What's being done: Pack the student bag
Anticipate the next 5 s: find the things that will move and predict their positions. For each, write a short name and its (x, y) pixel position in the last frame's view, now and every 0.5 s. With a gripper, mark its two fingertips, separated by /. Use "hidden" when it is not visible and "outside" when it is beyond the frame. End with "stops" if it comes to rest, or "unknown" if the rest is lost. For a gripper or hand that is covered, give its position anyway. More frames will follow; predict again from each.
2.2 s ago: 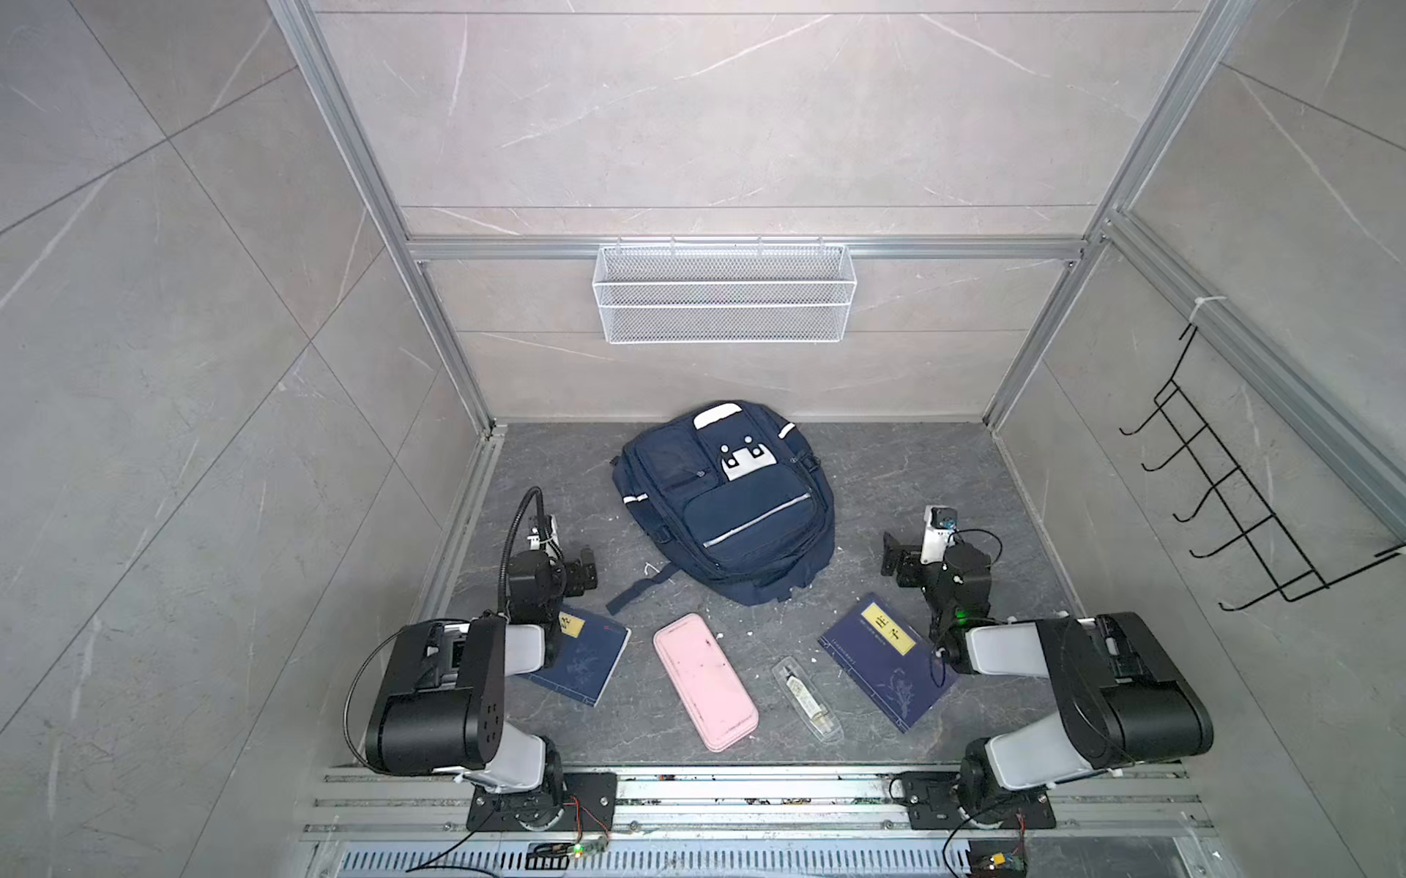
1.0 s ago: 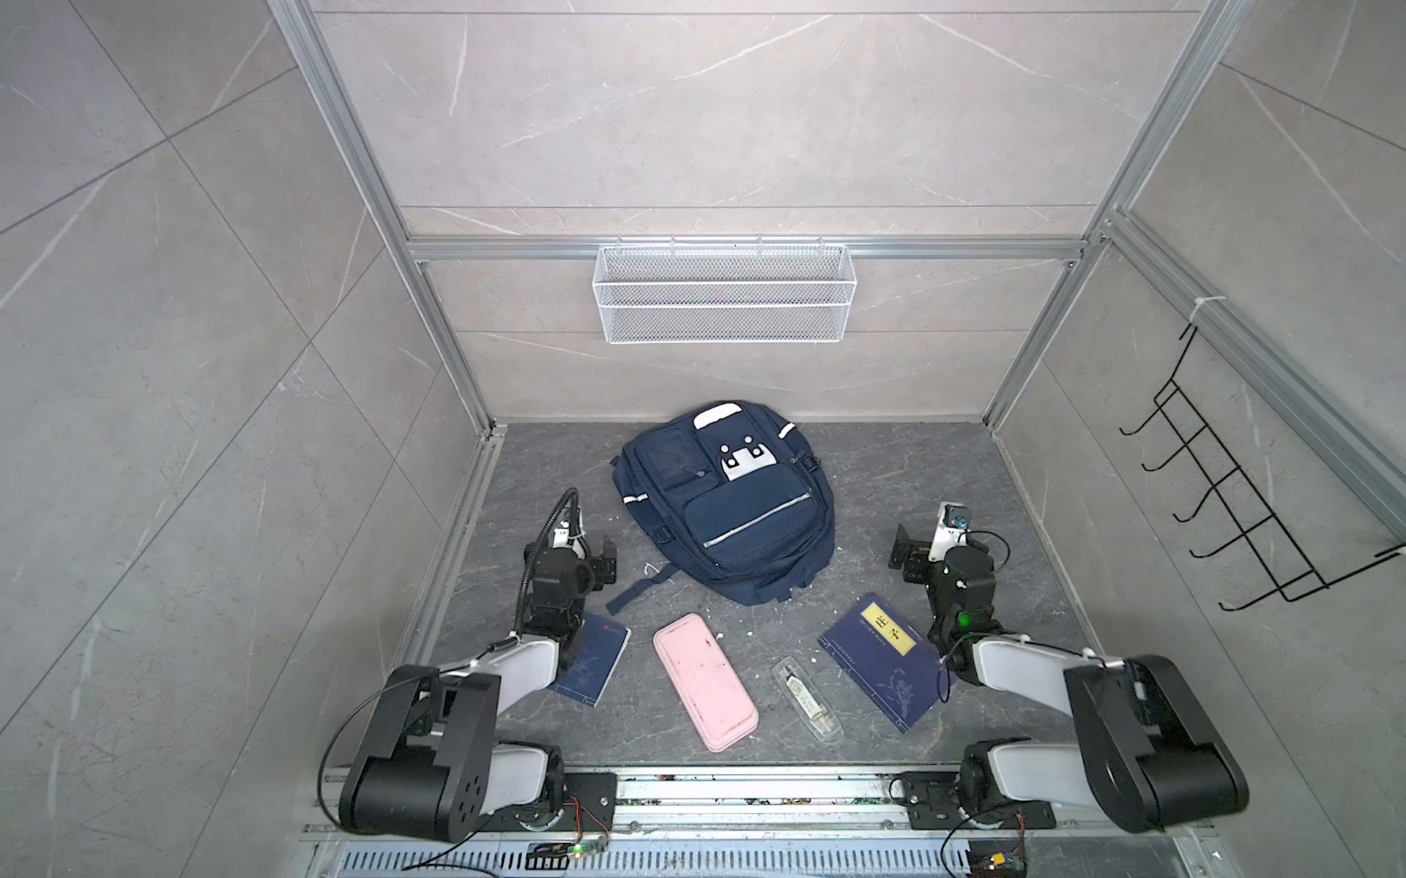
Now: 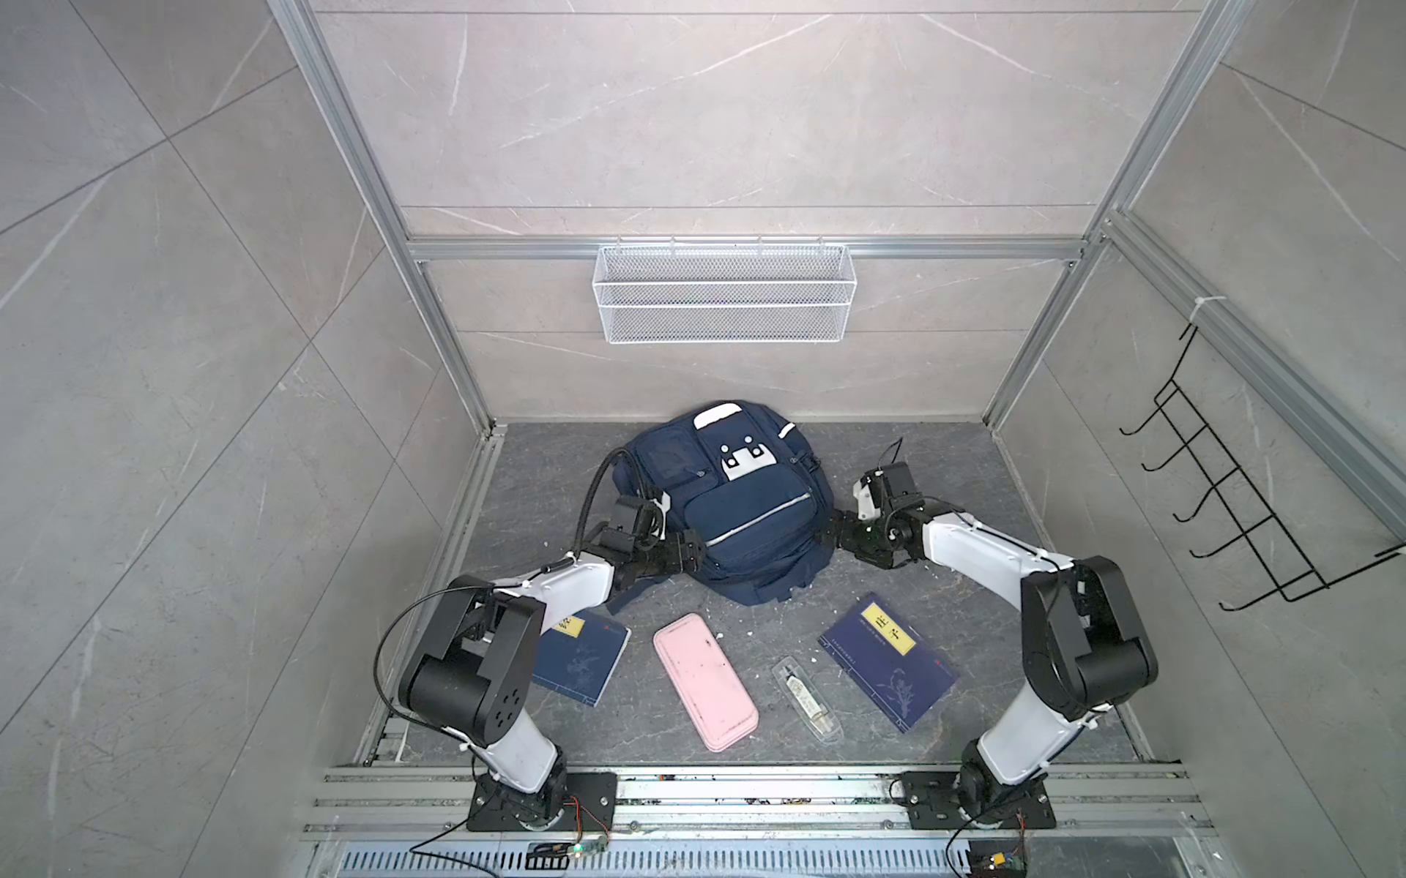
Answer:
left gripper: (696, 540)/(701, 566) (688, 543)/(691, 566) (683, 548)/(684, 566) (680, 552)/(680, 565) (668, 543)/(668, 555) (670, 534)/(671, 550) (674, 534)/(676, 553) (684, 538)/(687, 559) (723, 541)/(725, 564) stops
right gripper: (828, 516)/(828, 542) (825, 512)/(826, 534) (824, 522)/(826, 539) (818, 543)/(820, 555) (775, 568)/(777, 579) (725, 554)/(727, 569) (735, 552)/(737, 574) (780, 569)/(780, 596) (802, 572)/(802, 600) (812, 574)/(812, 603) (814, 576)/(814, 606)

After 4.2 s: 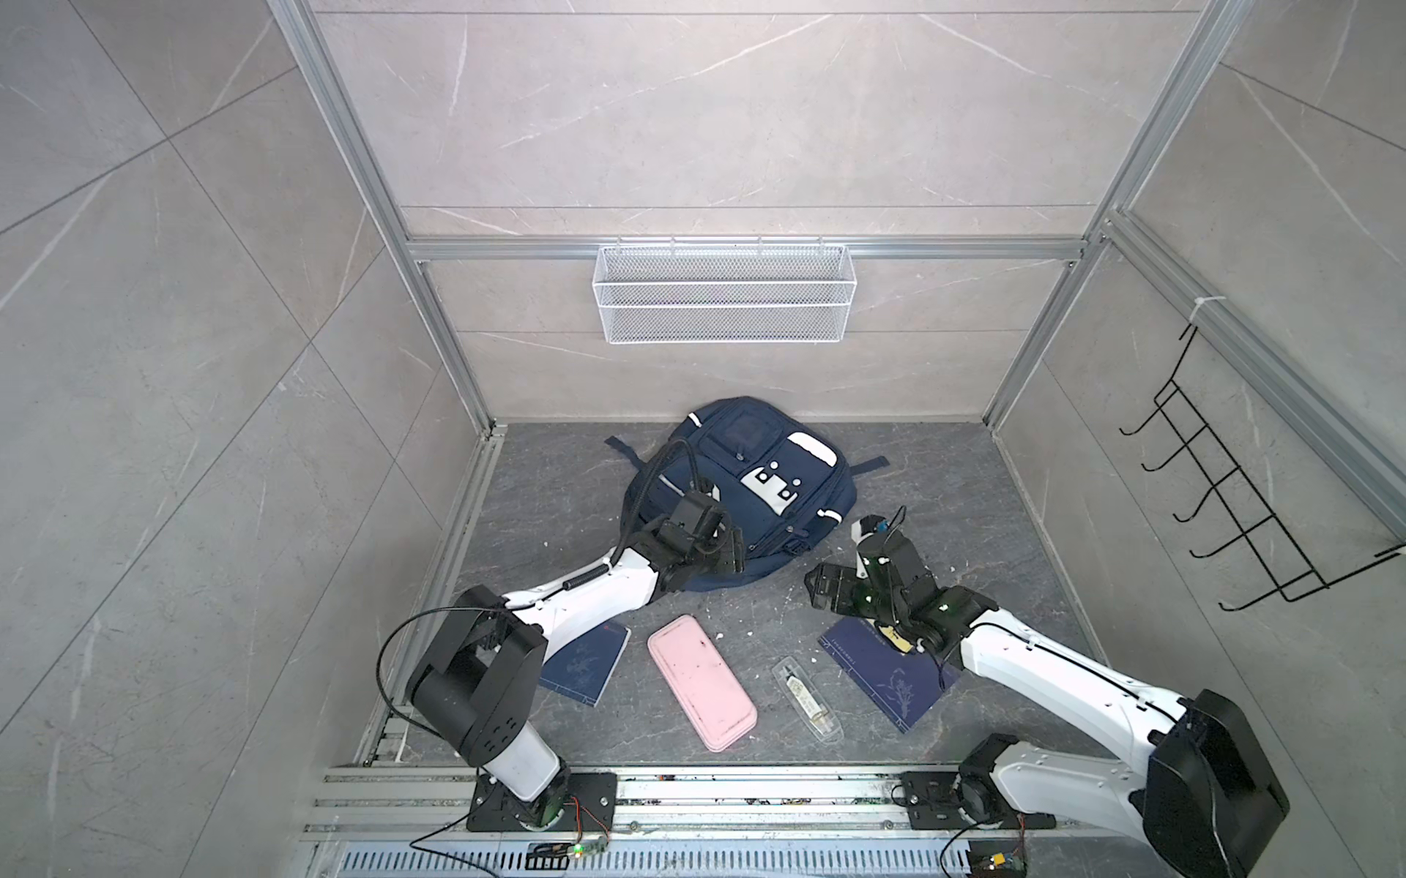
left gripper: (738, 542)/(740, 566) (735, 541)/(735, 560) (731, 540)/(729, 554) (727, 536)/(725, 546) (725, 522)/(723, 530) (724, 508)/(722, 517) stops
right gripper: (811, 573)/(811, 601) (813, 575)/(813, 604) (814, 577)/(814, 607) (812, 575)/(812, 605) (804, 565)/(805, 593) (793, 555)/(796, 580) (787, 551)/(791, 575) (785, 551)/(789, 572) (786, 554)/(790, 572) (763, 564)/(768, 581) (734, 575)/(740, 590)

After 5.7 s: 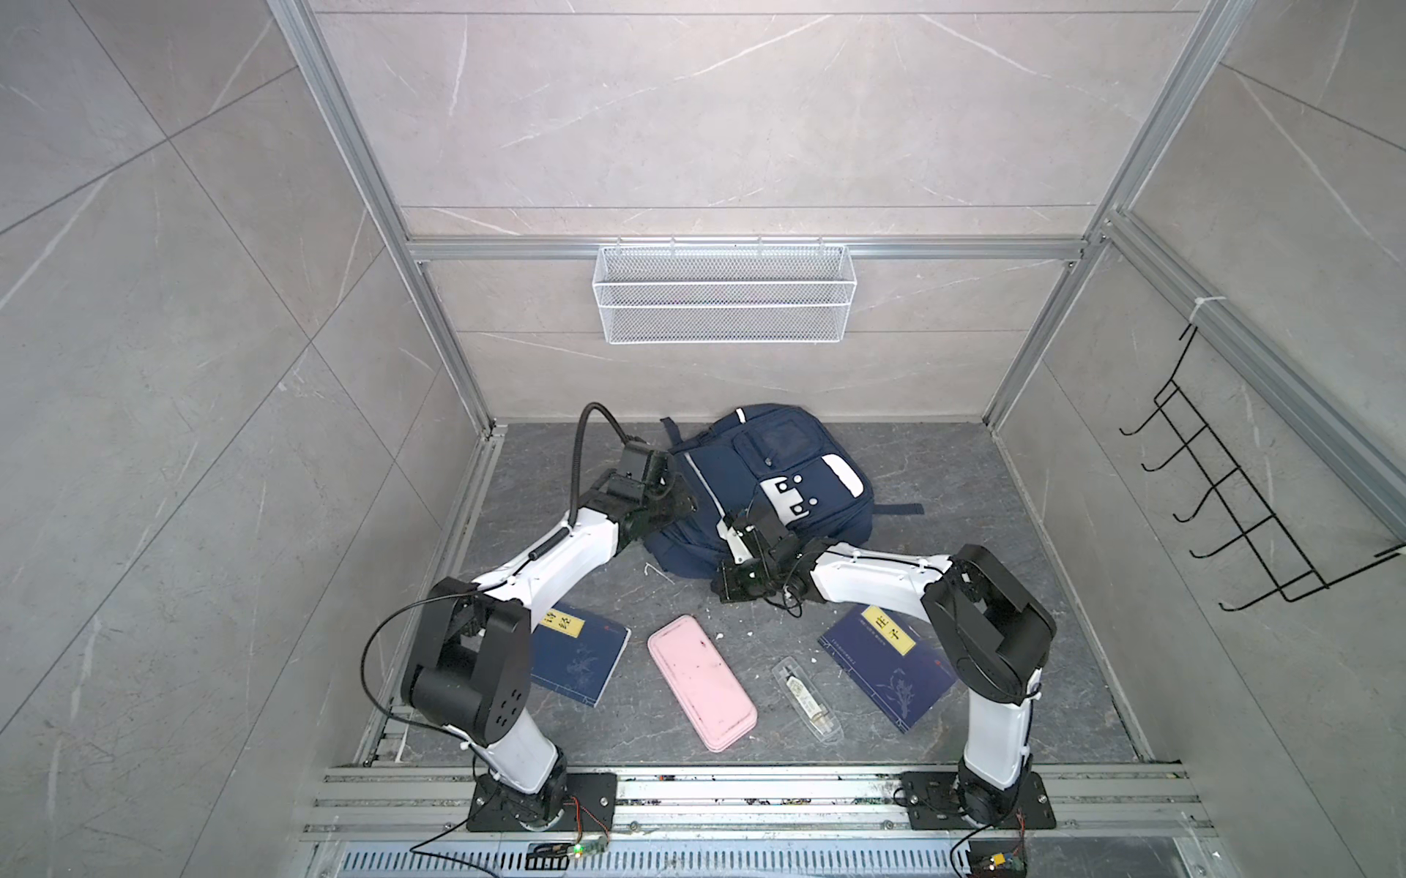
navy blue backpack: (758, 492) (759, 509) (754, 516) (739, 516) (723, 511) (734, 514) (732, 511) (706, 501) (731, 504) (739, 507) (715, 505)
left gripper: (688, 500)/(685, 509) (677, 490)/(675, 499) (674, 499)/(671, 508) (654, 516)/(652, 525) (639, 527)/(637, 536) (646, 516)/(644, 525) (644, 511)/(641, 520) (644, 529)/(641, 538) (663, 523)/(660, 532) (664, 528)/(662, 536) (651, 539)/(649, 548)
right gripper: (716, 582)/(721, 595) (749, 604)/(755, 618) (763, 607)/(770, 623) (764, 598)/(771, 614) (762, 588)/(769, 604) (723, 601)/(729, 617) (696, 584)/(703, 599) (743, 553)/(748, 568) (729, 569)/(736, 582) (694, 567)/(701, 580) (704, 559)/(710, 572)

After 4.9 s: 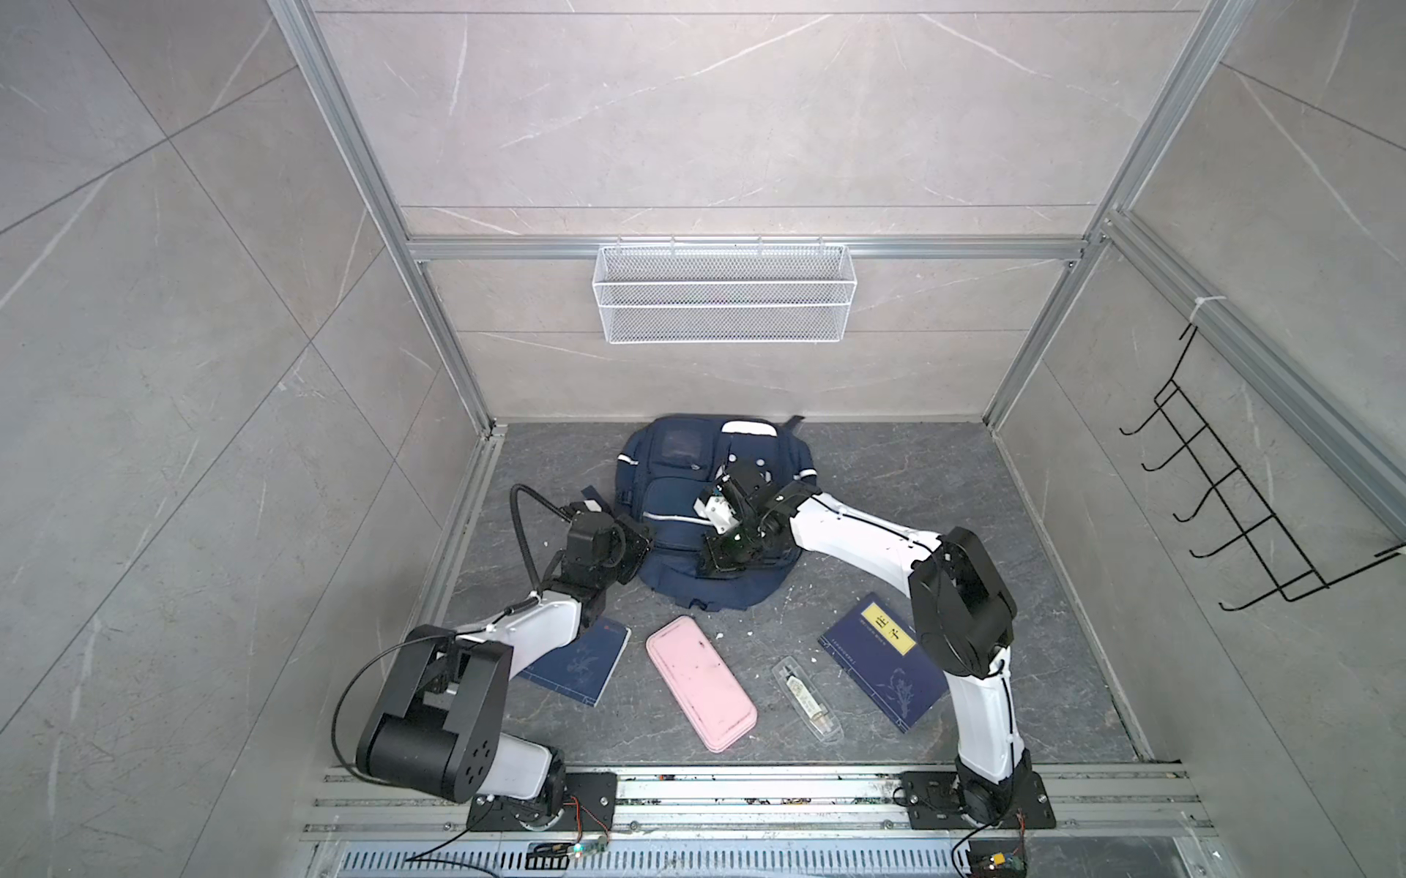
navy blue backpack: (714, 507) (721, 498) (743, 503) (749, 503) (749, 503) (737, 500) (716, 492) (723, 492) stops
left gripper: (648, 540)/(646, 549) (664, 534)/(662, 543) (674, 529)/(672, 538) (677, 525)/(674, 533) (680, 523)/(678, 532) (687, 533)/(686, 542) (727, 542)/(727, 551) (734, 547)/(734, 555) (714, 538)/(714, 547) stops
right gripper: (703, 560)/(710, 573) (707, 555)/(714, 569) (688, 560)/(694, 573) (701, 573)/(707, 586) (745, 578)/(750, 591) (769, 565)/(773, 576) (793, 536)/(797, 549) (793, 562)/(797, 577) (784, 566)/(789, 582) (780, 562)/(787, 577) (760, 553)/(767, 569)

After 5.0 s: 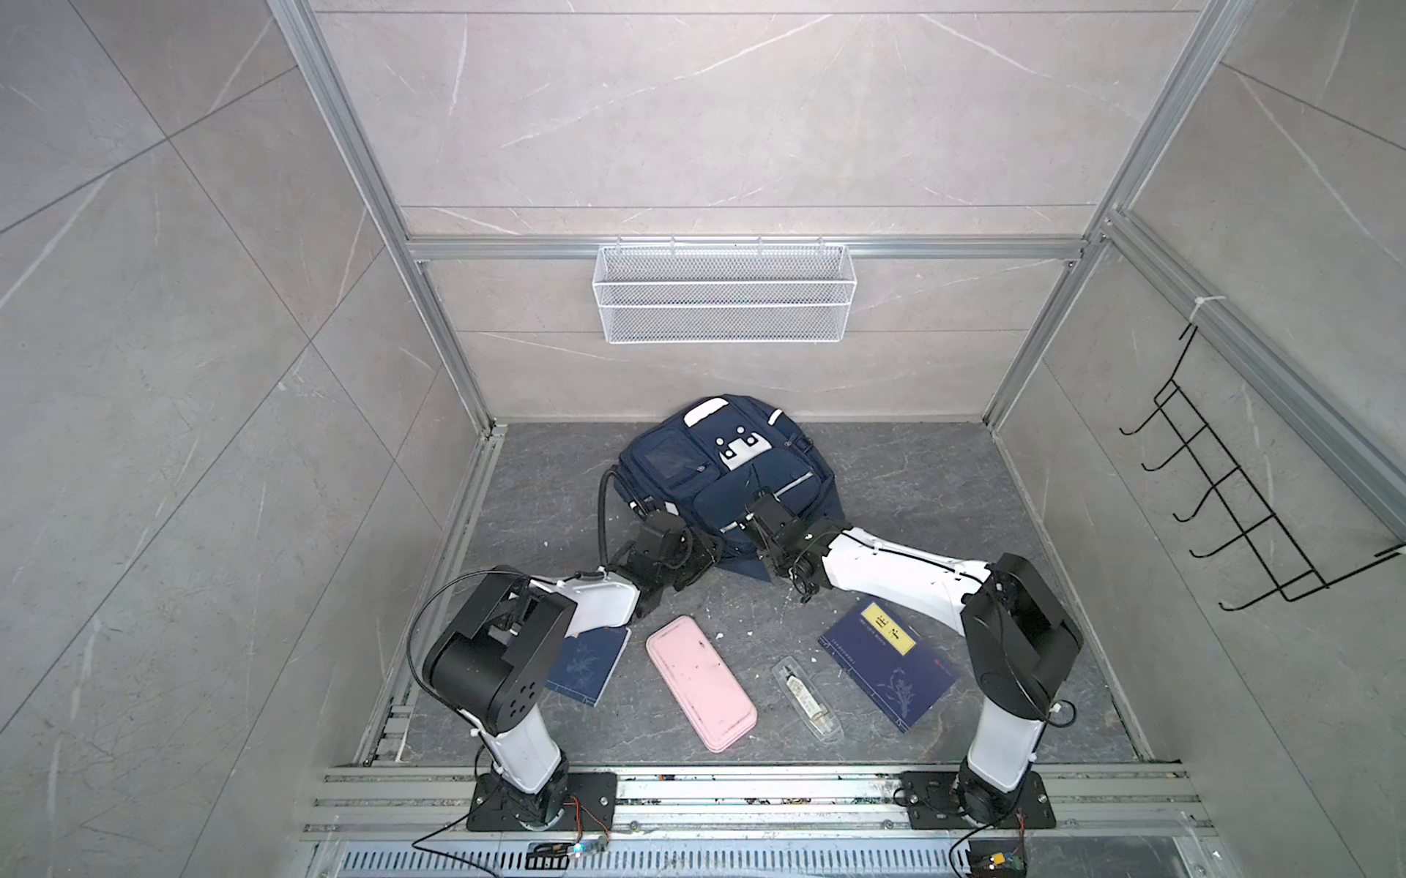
navy blue backpack: (727, 483) (727, 483) (735, 485) (750, 493) (755, 497) (761, 499) (767, 503) (762, 505) (716, 500) stops
left gripper: (716, 544)/(716, 553) (703, 558)/(703, 566) (702, 556)/(702, 565) (713, 551)/(713, 560) (707, 543)/(706, 553) (695, 510)/(693, 521) (701, 494)/(699, 505) (694, 507)/(692, 516) (648, 536)/(646, 544) stops
right gripper: (760, 553)/(767, 569) (701, 553)/(705, 566) (699, 556)/(704, 569) (715, 569)/(724, 583) (717, 583)/(725, 599) (747, 600)/(754, 615) (760, 604)/(767, 619) (764, 599)/(771, 615) (749, 593)/(756, 608) (733, 588)/(740, 602) (717, 583)/(724, 596)

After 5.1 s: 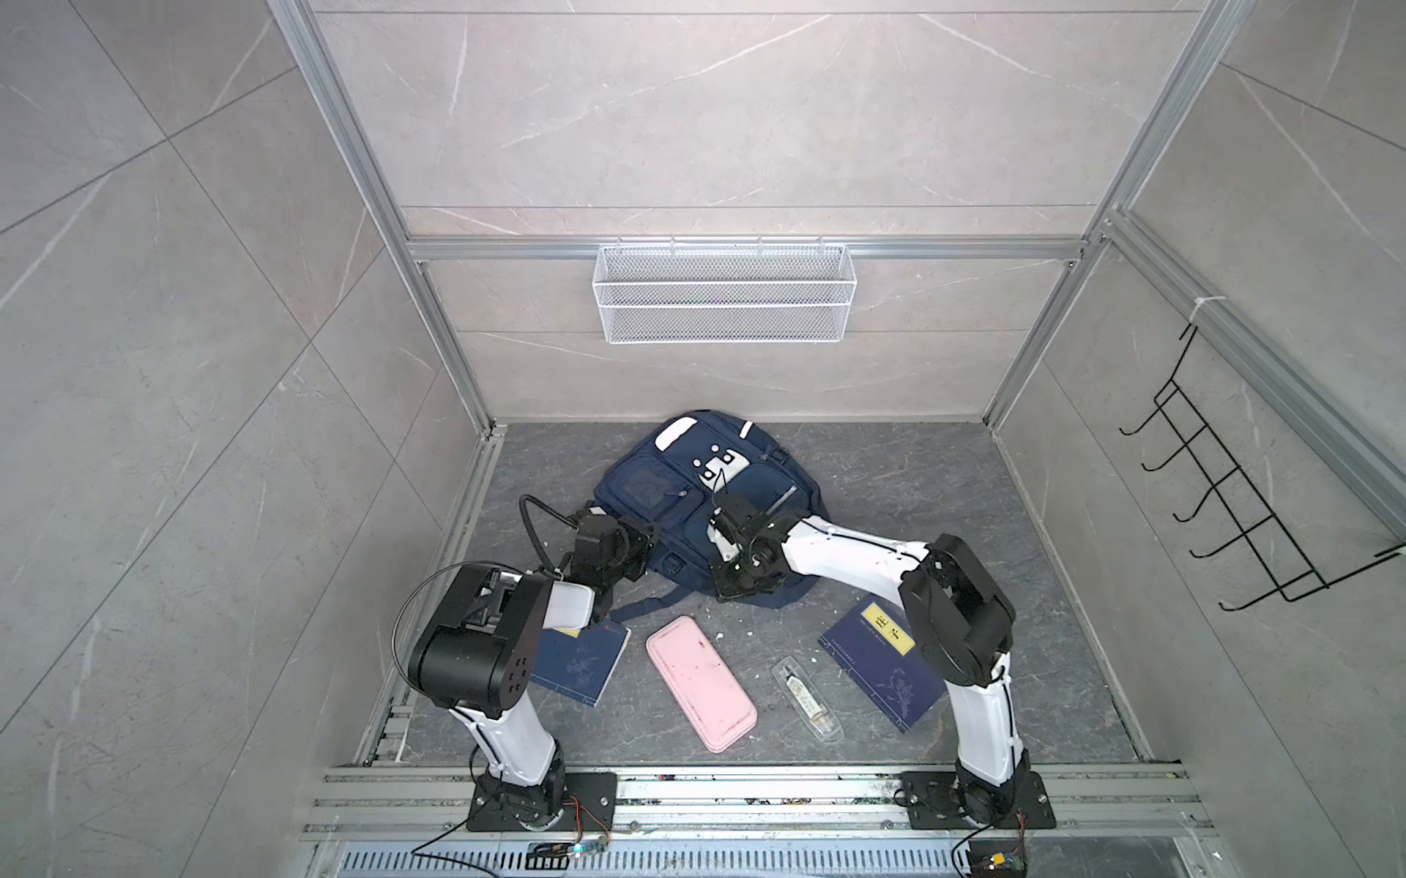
left gripper: (650, 542)/(648, 551) (654, 528)/(652, 536) (650, 522)/(648, 531) (650, 523)/(648, 532) (650, 525)/(648, 533) (661, 518)/(659, 526) (659, 515)/(657, 525) (648, 517)/(647, 533) (622, 572)/(625, 593) (593, 632)/(598, 654) (580, 648)/(584, 669)
right gripper: (714, 582)/(721, 595) (705, 570)/(711, 583) (672, 558)/(679, 571) (655, 551)/(661, 564) (655, 551)/(661, 564) (694, 554)/(698, 570) (750, 565)/(754, 589) (771, 572)/(774, 601) (742, 576)/(752, 605) (657, 581)/(672, 608) (595, 590)/(609, 617)

